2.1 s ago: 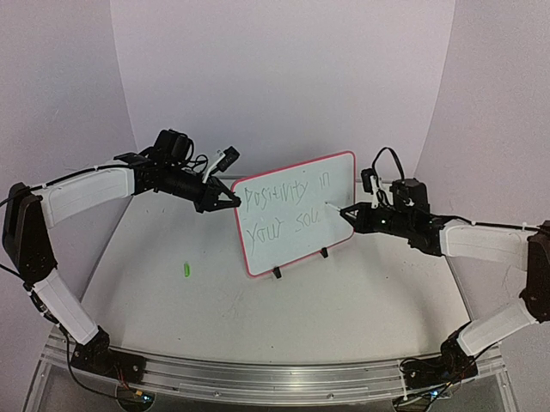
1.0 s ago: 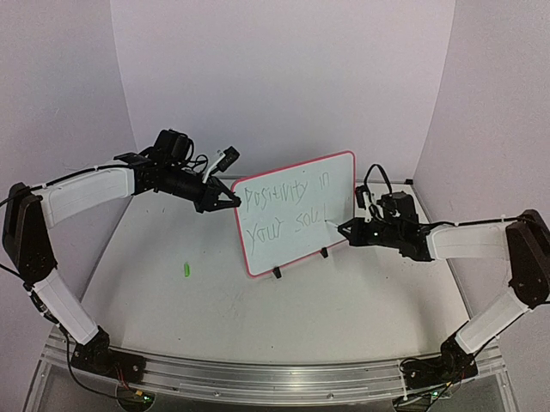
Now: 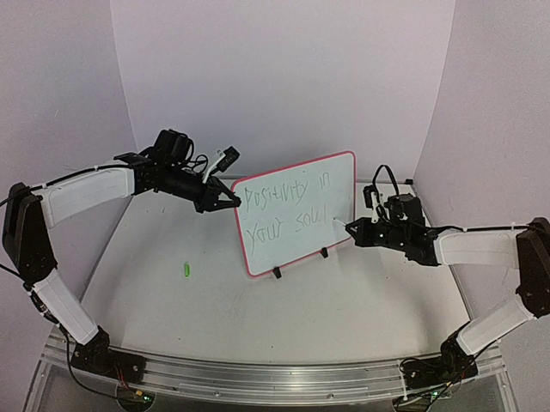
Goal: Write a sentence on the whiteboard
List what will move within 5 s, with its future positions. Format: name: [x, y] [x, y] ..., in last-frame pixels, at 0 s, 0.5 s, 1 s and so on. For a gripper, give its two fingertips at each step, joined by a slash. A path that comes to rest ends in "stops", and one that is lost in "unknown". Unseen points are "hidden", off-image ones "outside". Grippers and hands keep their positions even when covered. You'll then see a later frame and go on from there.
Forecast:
white marker: [350, 227] [348, 230] [346, 230] [345, 230] [356, 222] [366, 215] [372, 212] [373, 219] [374, 223] stops
green marker cap: [187, 270] [187, 270] [187, 270] [187, 270] [187, 270] [187, 270] [187, 270] [187, 270] [187, 270] [190, 270] [200, 270]
left gripper: [240, 204]/[240, 200] [240, 204]/[240, 200] [240, 204]/[240, 200] [240, 204]/[240, 200] [239, 207]/[239, 203] [231, 219]/[232, 214] [213, 233]/[217, 227] [194, 255]/[204, 249] [185, 269]/[199, 262] [192, 271]/[208, 261] [200, 274]/[220, 262]
right gripper: [345, 228]/[347, 225] [343, 231]/[345, 228] [342, 231]/[343, 228] [341, 231]/[343, 227] [351, 222]/[353, 219] [362, 215]/[364, 211] [367, 213]/[369, 209] [369, 220]/[370, 216] [370, 224]/[371, 221] stops

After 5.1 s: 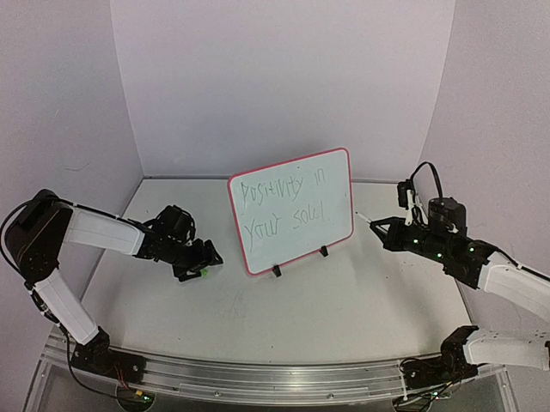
white marker: [374, 224] [375, 226] [377, 227] [378, 227] [378, 227] [378, 227] [378, 227] [377, 227] [366, 227] [354, 227] [342, 233]
green marker cap: [201, 270] [204, 267] [203, 267] [203, 267] [202, 271] hidden hidden hidden hidden hidden [214, 212]
left gripper: [201, 275]/[222, 262] [206, 265]/[228, 252] [207, 261]/[228, 254] [206, 262]/[225, 259] [203, 271]/[220, 268] [202, 278]/[212, 276] [201, 282]/[207, 279] [200, 277]/[204, 275] [201, 252]/[204, 249] [202, 227]/[203, 223] [210, 221]/[211, 217]
right gripper: [370, 225]/[371, 221] [370, 227]/[372, 223] [373, 227]/[374, 224] [374, 227]/[376, 224] [374, 227]/[376, 224] [374, 227]/[376, 224] [374, 227]/[376, 224] [373, 228]/[374, 224] [363, 229]/[364, 225] [353, 229]/[353, 225] [341, 235]/[341, 231]

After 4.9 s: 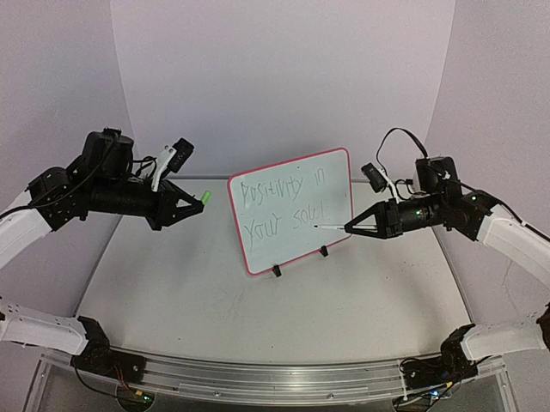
white marker: [346, 227] [326, 252] [313, 267] [308, 273] [306, 274] [305, 275] [305, 275] [305, 276] [303, 277] [300, 277] [297, 283]
green marker cap: [205, 199] [247, 257] [266, 284] [267, 286] [269, 290] [269, 291] [268, 290] [267, 290] [267, 289] [269, 290] [271, 295]
left gripper: [202, 209]/[203, 204] [240, 266]/[243, 261] [257, 292]/[260, 288] [258, 294]/[261, 290] [259, 298]/[262, 293] [260, 298]/[263, 294] [258, 297]/[261, 293] [257, 297]/[260, 293] [258, 297]/[261, 293] [260, 297]/[263, 292] [262, 302]/[265, 298]
right gripper: [345, 230]/[345, 226] [327, 255]/[326, 250] [315, 270]/[312, 265] [310, 275]/[307, 271] [307, 277]/[305, 272] [307, 277]/[304, 273] [307, 277]/[304, 273] [306, 279]/[304, 274] [305, 279]/[303, 275] [300, 281]/[297, 277] [294, 287]/[292, 283]

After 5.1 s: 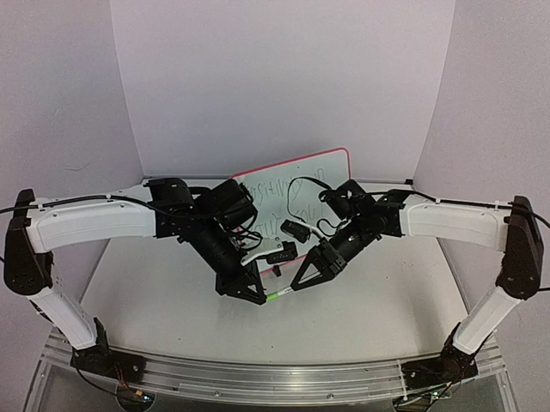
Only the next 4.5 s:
white marker: [296, 285] [296, 286] [296, 287] [297, 288] [295, 286] [339, 270] [350, 276] [349, 282] stops
green marker cap: [272, 297] [273, 297] [274, 298] [275, 300] [270, 296] [321, 274] [329, 276] stops
left gripper: [262, 304]/[266, 300] [264, 304]/[267, 299] [264, 305]/[268, 301] [269, 304]/[273, 300] [279, 290]/[284, 285] [233, 240]/[235, 234] [199, 222]/[205, 216] [162, 209]/[163, 199] [139, 215]/[144, 207] [136, 233]/[142, 226]
right gripper: [293, 289]/[290, 285] [293, 290]/[290, 286] [293, 292]/[291, 287] [295, 293]/[292, 288] [294, 288]/[291, 284] [336, 272]/[334, 269] [358, 269]/[347, 266] [396, 257]/[371, 252] [407, 235]/[404, 221] [413, 244]/[414, 228]

